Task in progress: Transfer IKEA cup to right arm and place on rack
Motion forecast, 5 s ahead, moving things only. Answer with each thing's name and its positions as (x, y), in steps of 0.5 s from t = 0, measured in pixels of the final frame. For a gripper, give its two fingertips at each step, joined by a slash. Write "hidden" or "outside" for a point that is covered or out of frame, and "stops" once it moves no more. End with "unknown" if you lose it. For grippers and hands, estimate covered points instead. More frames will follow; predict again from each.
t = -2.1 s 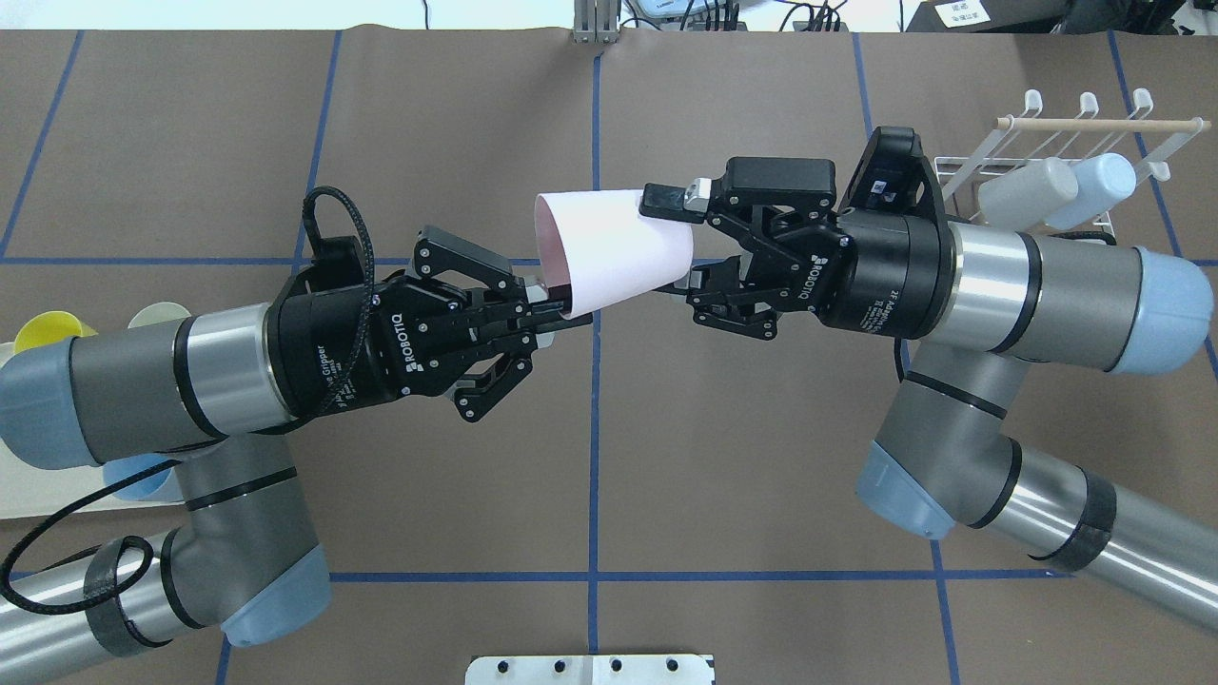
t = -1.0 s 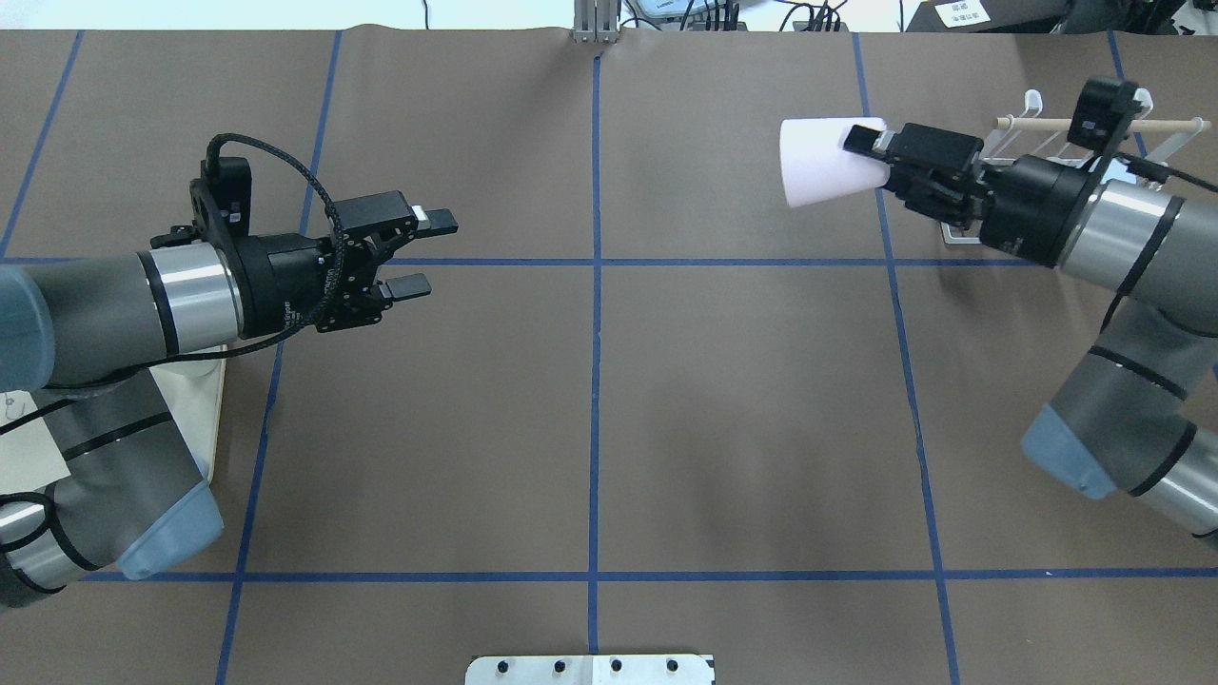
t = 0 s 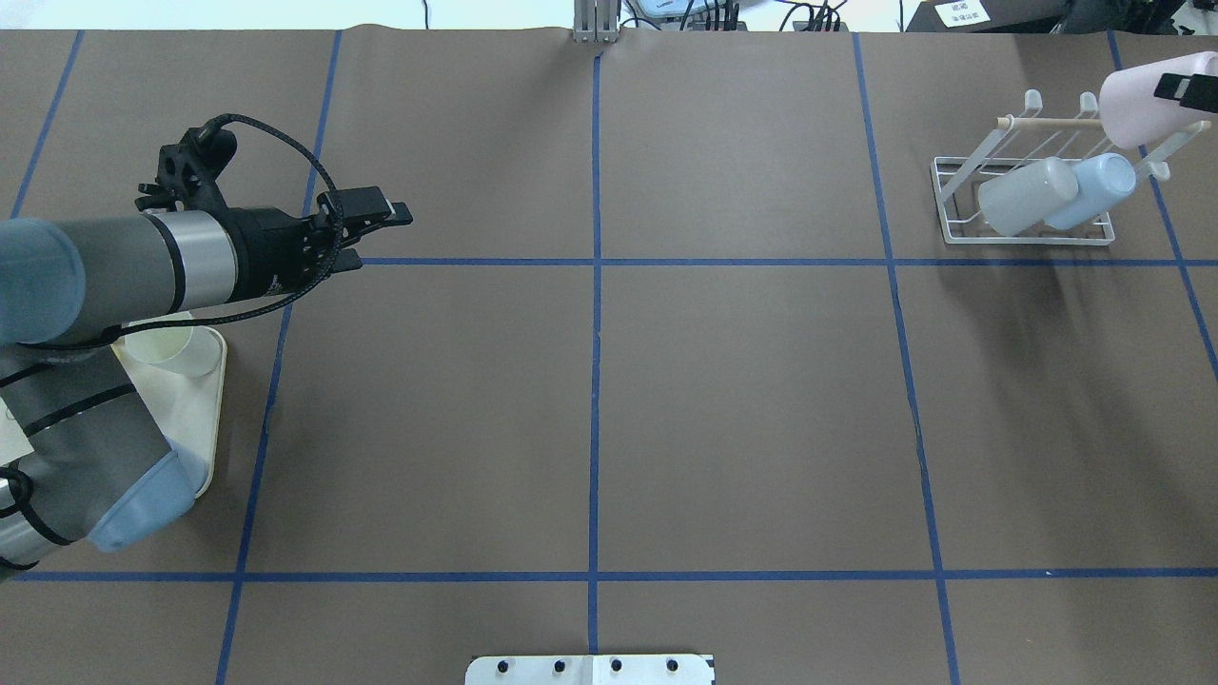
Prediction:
pink cup: (1159, 99) (1196, 179) (1187, 168) (1167, 184) (1149, 197) stops
robot's left gripper: (356, 254)/(402, 215) (355, 255)/(402, 216) (356, 256)/(403, 217) (356, 257)/(404, 217) (340, 245)/(387, 207) (188, 203)/(252, 189) (33, 242)/(111, 248) outside/(66, 309) outside/(46, 341) outside/(41, 350) (19, 350)/(21, 350)
robot's right gripper: (1184, 111)/outside (1197, 163)/outside (1185, 154)/outside (1184, 157)/outside (1168, 144)/outside (1149, 138)/(1213, 137) (1125, 143)/(1181, 150) (1113, 154)/(1166, 162) (1101, 161)/(1153, 171) stops

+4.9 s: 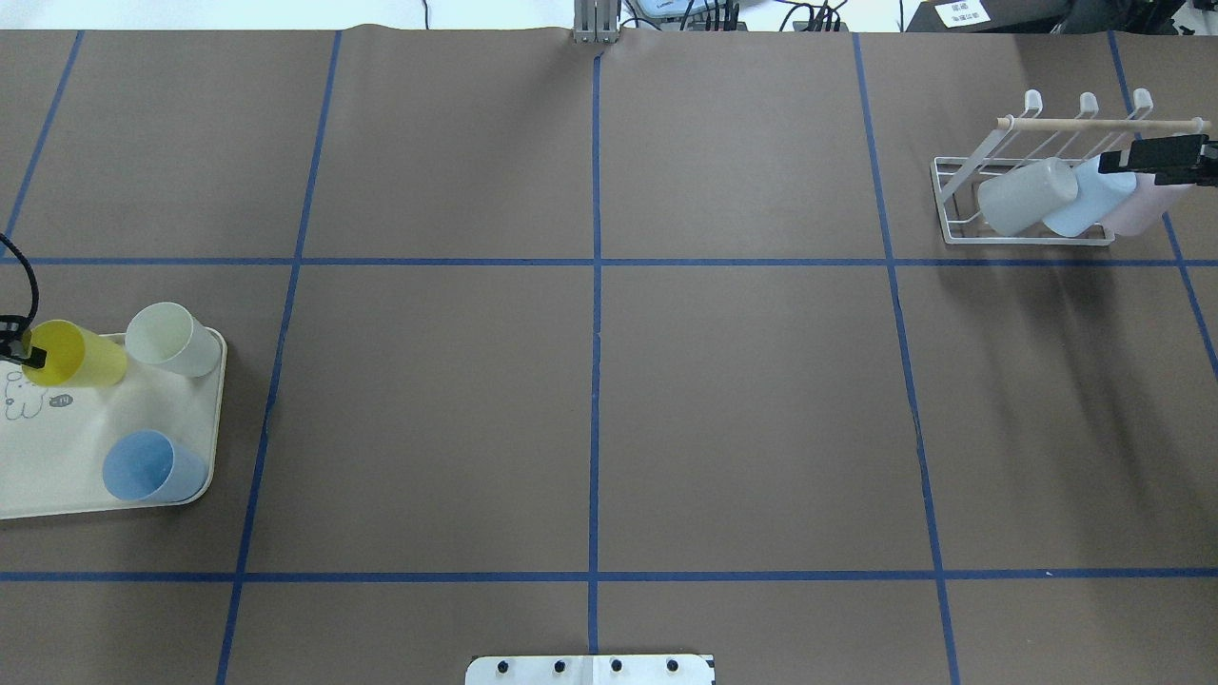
yellow cup: (74, 354) (54, 320) (51, 210) (302, 143) (390, 146) (424, 153) (464, 187) (496, 215) (512, 222) (525, 235) (528, 242)
robot's left gripper: (27, 357)/(33, 357) outside (21, 215)/(23, 214) (275, 171)/(276, 170) (395, 175)/(395, 173) (425, 199)/(425, 197) (461, 261)/(461, 258) (486, 263)/(485, 261) (501, 270)/(501, 268) (509, 288)/(509, 286) (512, 299)/(512, 296)
robot's right gripper: (1099, 164)/(1150, 175) (1080, 156)/(1131, 170) (994, 138)/(1037, 169) (882, 112)/(914, 176) (771, 87)/(792, 175) (667, 131)/(671, 227) (602, 169)/(605, 265) (583, 184)/(587, 279) (568, 193)/(574, 287) stops

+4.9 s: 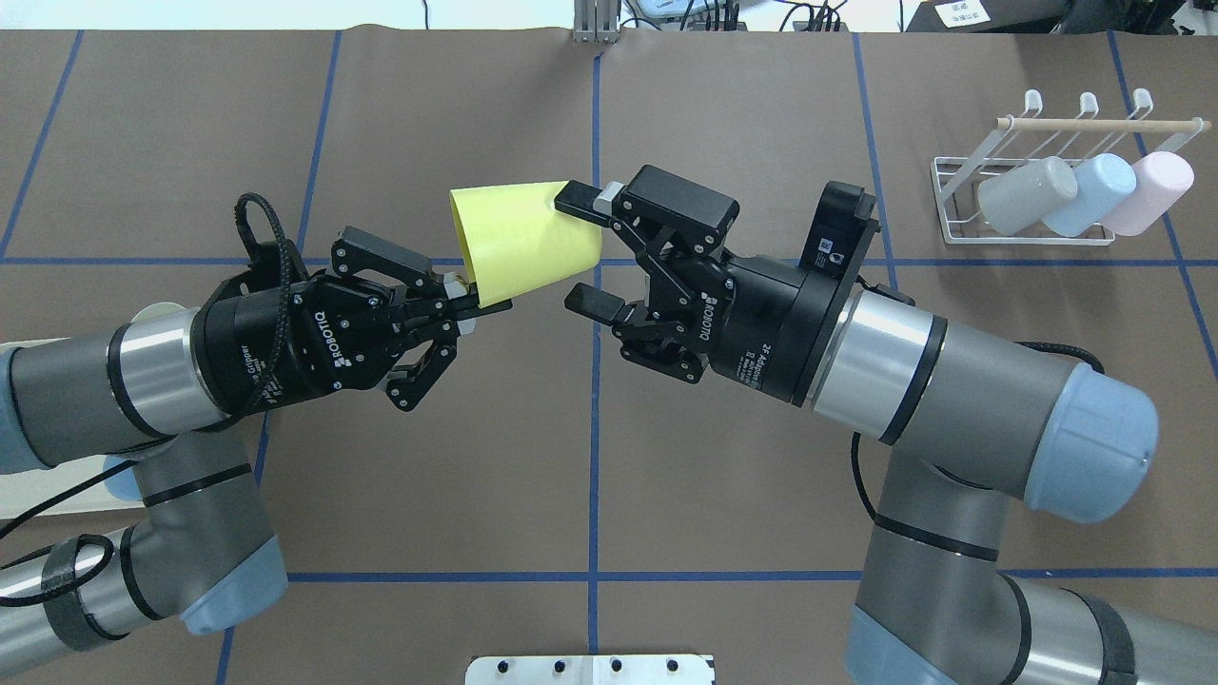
yellow cup: (527, 238) (532, 253) (536, 260) (566, 241) (687, 165) (854, 60) (955, 18) (1015, 39) (1038, 61) (1028, 102) (1017, 118)
robot's left gripper: (511, 296)/(511, 293) (515, 305)/(514, 302) (519, 314)/(518, 310) (505, 354)/(476, 256) (431, 281)/(428, 199) (319, 239)/(360, 195) (224, 235)/(287, 215) (197, 238)/(262, 223) (198, 238)/(263, 221) (158, 262)/(226, 245) (85, 320)/(160, 302)
robot's right gripper: (562, 199)/(570, 290) (559, 201)/(567, 287) (554, 208)/(561, 277) (566, 196)/(573, 263) (680, 160)/(700, 206) (856, 27)/(897, 57) outside (1009, 7)/(1061, 17) (1028, 42)/(1080, 51) (1024, 51)/(1086, 63) (1004, 45)/(1075, 59)

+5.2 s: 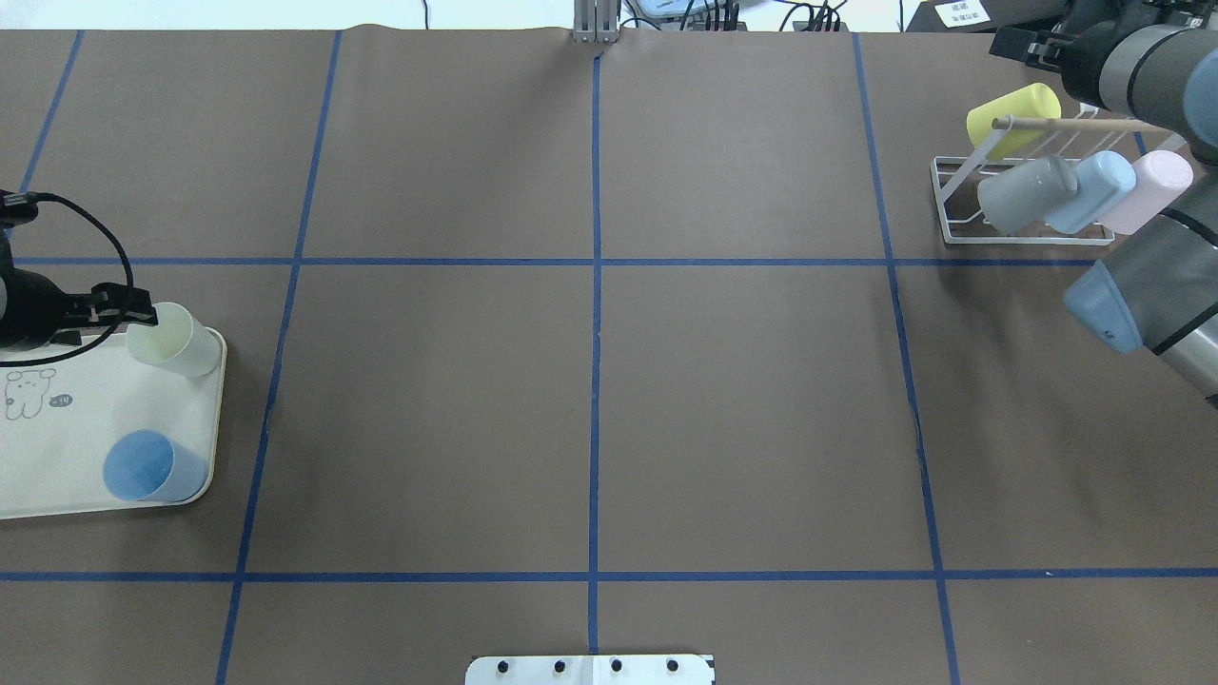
cream white cup: (173, 341) (173, 341) (184, 343) (219, 283) (360, 235) (418, 223) (434, 221) (449, 241) (469, 267) (503, 261) (567, 216)
robot's left gripper: (73, 335)/(148, 317) (115, 356)/(163, 344) (148, 348)/(150, 348) (196, 289)/(198, 288) (347, 254)/(349, 252) (407, 253)/(407, 251) (429, 259)/(429, 257) (448, 286)/(446, 283) (470, 316)/(469, 313) (479, 330)/(478, 327) (480, 354)/(463, 303)
robot's right gripper: (996, 41)/(1067, 56) (979, 41)/(1048, 58) (900, 54)/(960, 83) (777, 115)/(824, 165) (663, 183)/(692, 250) (557, 223)/(582, 296) (514, 222)/(539, 302) (511, 210)/(533, 292) (496, 212)/(519, 295) (490, 222)/(511, 296) (487, 228)/(505, 287)

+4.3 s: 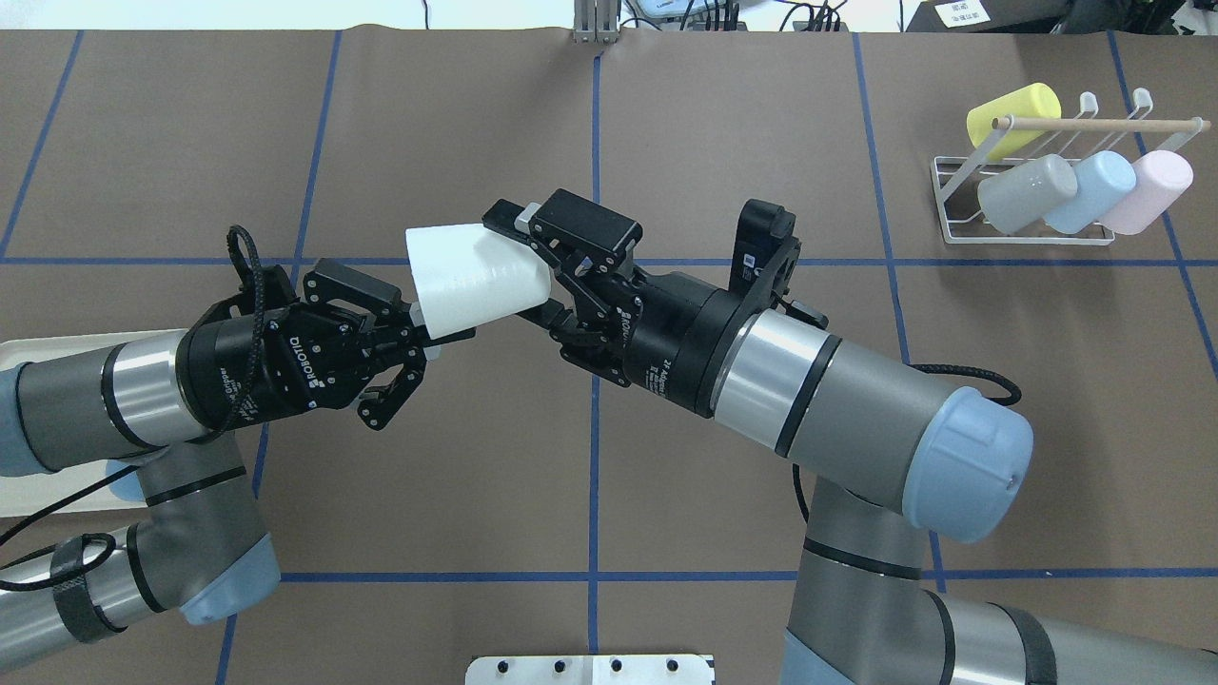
cream white cup: (480, 278) (544, 233) (608, 188) (705, 141) (903, 68) (1053, 22) (1101, 34) (1108, 51) (1115, 69) (1113, 78) (1088, 112)
robot's left gripper: (477, 325)/(476, 322) (480, 334)/(478, 328) (447, 369)/(412, 280) (369, 309)/(353, 245) (293, 241)/(314, 197) (192, 200)/(243, 170) (124, 193)/(188, 169) (105, 206)/(170, 182) (99, 212)/(165, 188) (91, 221)/(158, 197) (16, 265)/(94, 255)
robot's right gripper: (492, 218)/(514, 295) (486, 231)/(504, 290) (517, 178)/(534, 238) (713, 96)/(739, 135) (912, 17)/(956, 38) outside outside/(1151, 12) (1096, 19)/(1148, 31) (1099, 40)/(1150, 52) (1097, 53)/(1150, 65) (1091, 54)/(1157, 69)

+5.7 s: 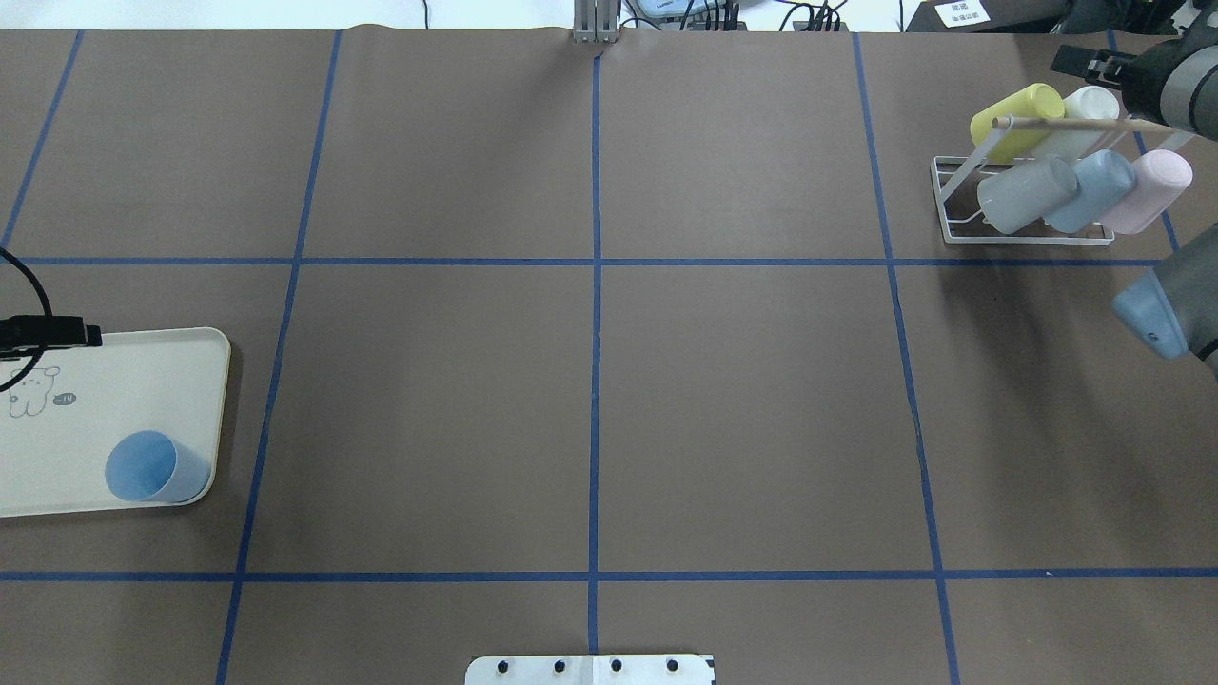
blue cup: (156, 466) (156, 466) (156, 466) (228, 421) (320, 363) (419, 285) (449, 226) (466, 221) (503, 235) (527, 273) (548, 306)
robot's left gripper: (19, 355)/(95, 343) (69, 446)/(144, 434) (90, 470)/(145, 463) (128, 468)/(130, 468) (212, 426)/(214, 426) (380, 312)/(382, 310) (417, 243)/(417, 241) (449, 256)/(449, 254) (485, 275)/(485, 273) (506, 315)/(506, 312) (522, 347)/(522, 345)
robot's right gripper: (1052, 59)/(1118, 74) (998, 50)/(1060, 70) (988, 49)/(1046, 74) (954, 62)/(1004, 98) (822, 149)/(858, 201) (705, 218)/(735, 279) (616, 259)/(640, 328) (600, 245)/(610, 327) (577, 235)/(586, 320) stops

